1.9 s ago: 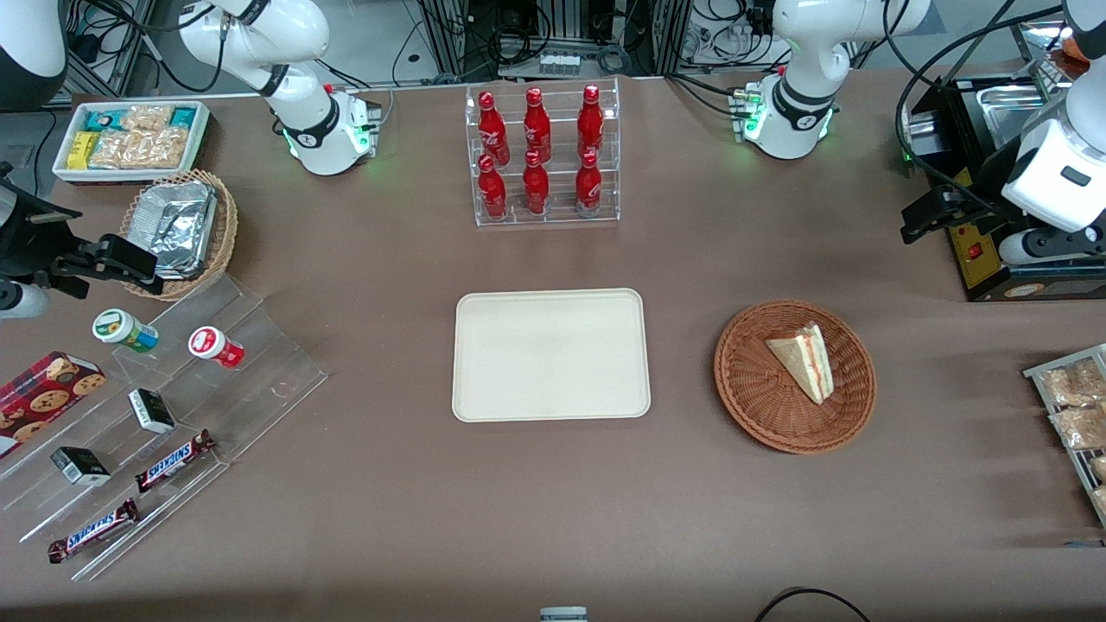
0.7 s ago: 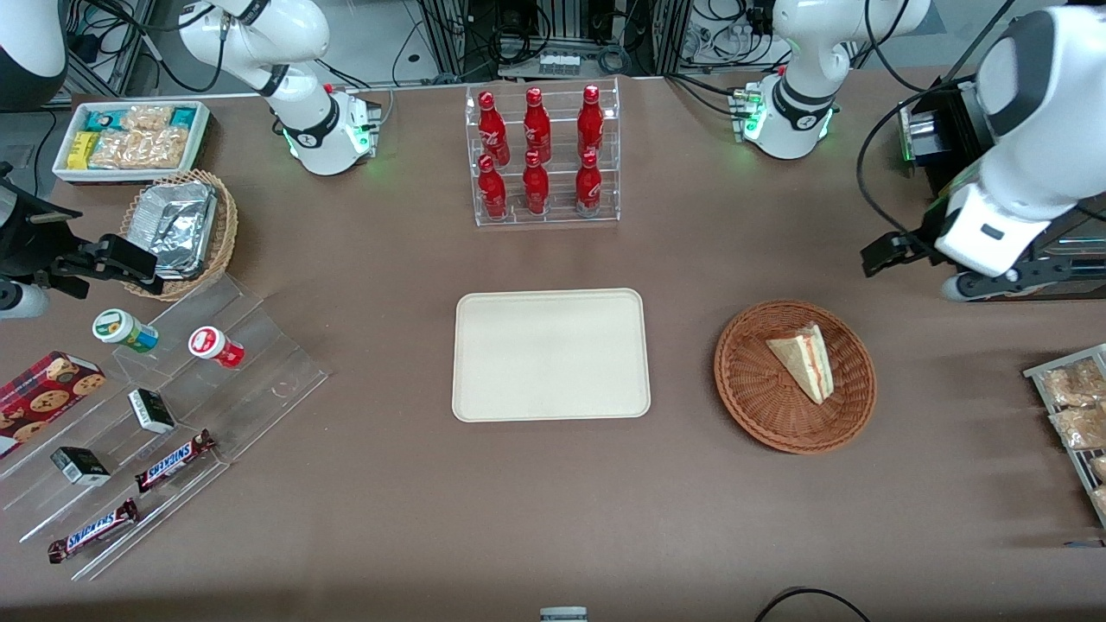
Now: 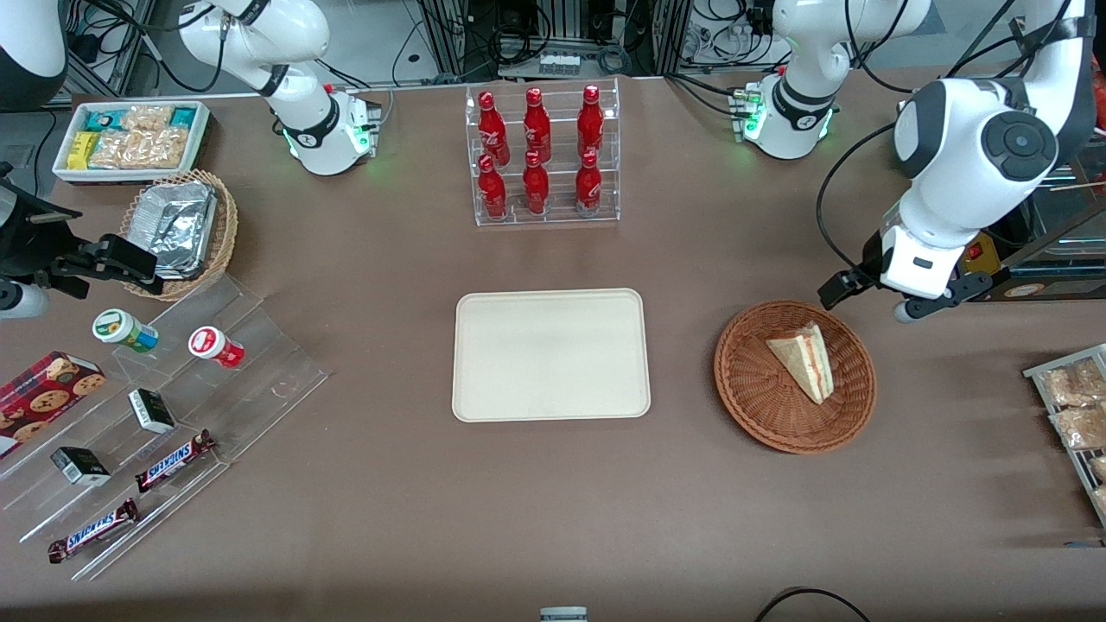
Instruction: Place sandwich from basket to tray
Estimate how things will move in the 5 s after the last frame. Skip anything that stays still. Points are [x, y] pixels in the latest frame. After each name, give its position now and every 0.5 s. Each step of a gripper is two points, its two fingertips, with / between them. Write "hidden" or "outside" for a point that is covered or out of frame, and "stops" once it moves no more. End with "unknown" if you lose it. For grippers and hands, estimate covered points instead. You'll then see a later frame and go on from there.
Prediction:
wrapped triangular sandwich: [804, 359] [804, 359] [804, 359] [804, 359] [804, 359] [810, 358] [835, 351] [817, 341] [747, 324] [675, 320] [623, 338]
gripper: [827, 305]/[874, 285] [811, 327]/[852, 303] [798, 352]/[835, 326] [791, 358]/[826, 333] [790, 356]/[815, 334] [798, 350]/[809, 341] [835, 335]/[843, 330] [829, 316]/[838, 312] [749, 288]/[759, 288] [680, 284]/[689, 284] [626, 311]/[636, 310]

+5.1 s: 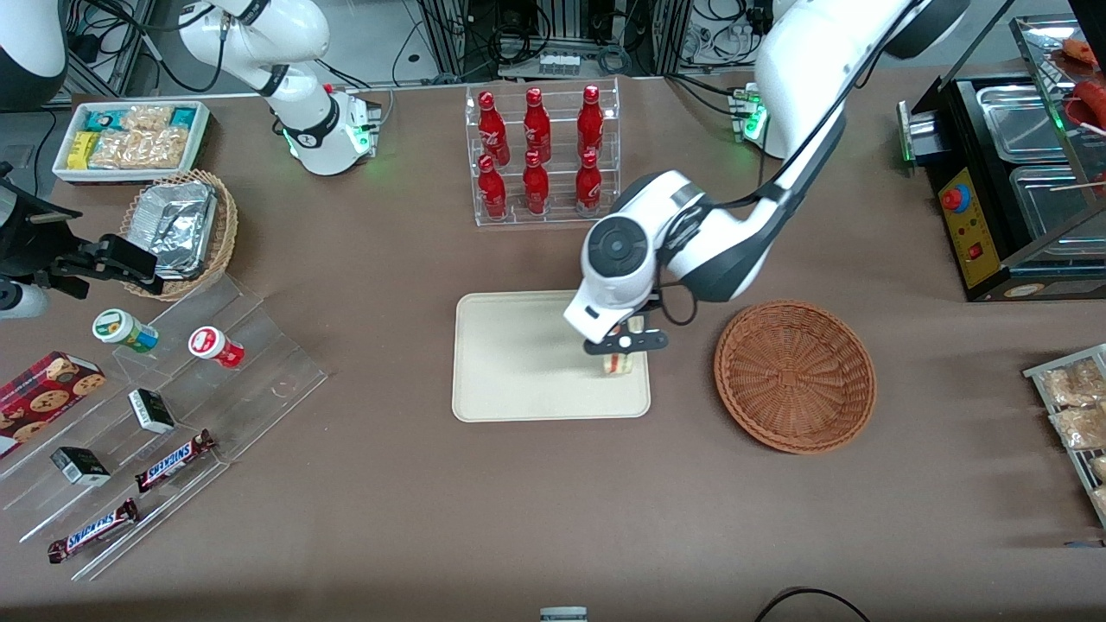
wrapped triangular sandwich: [617, 340] [590, 351] [584, 356] stops
gripper: [619, 314]/[628, 313] [592, 326]/[601, 326] [588, 337]/[596, 336] [576, 338]/[589, 337] [561, 340]/[604, 337] [558, 347]/[605, 342] [560, 354]/[612, 348] [630, 379]/[688, 365] [734, 380]/[797, 368] [839, 346]/[909, 339] [894, 292]/[968, 286]

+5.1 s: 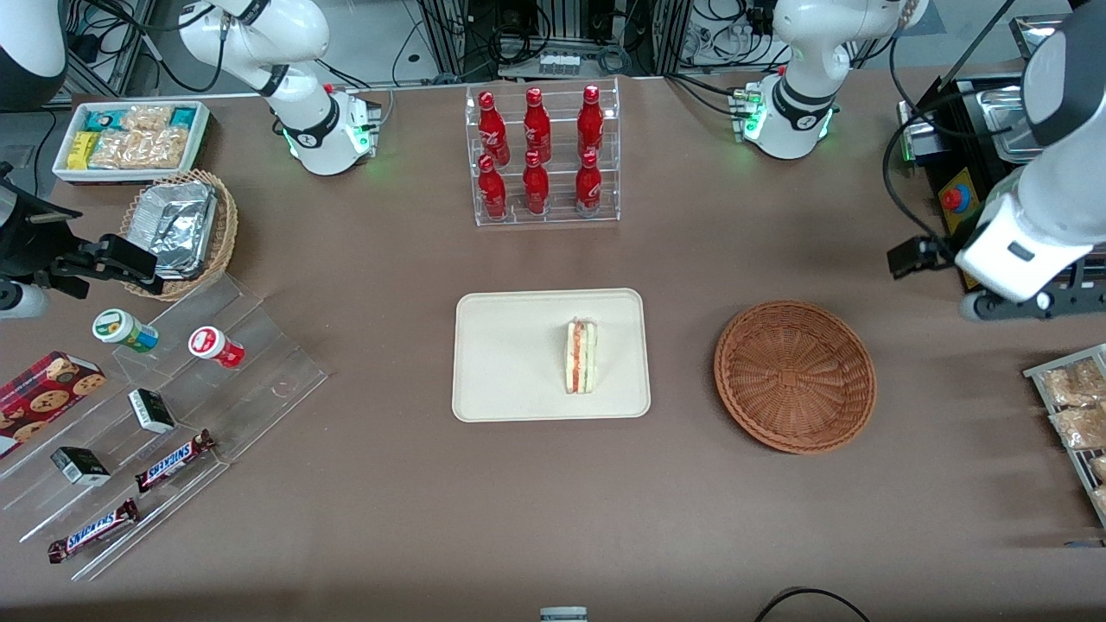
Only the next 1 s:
gripper: [897, 275]/[969, 269] [905, 229]/[981, 232] [898, 225]/[974, 230]

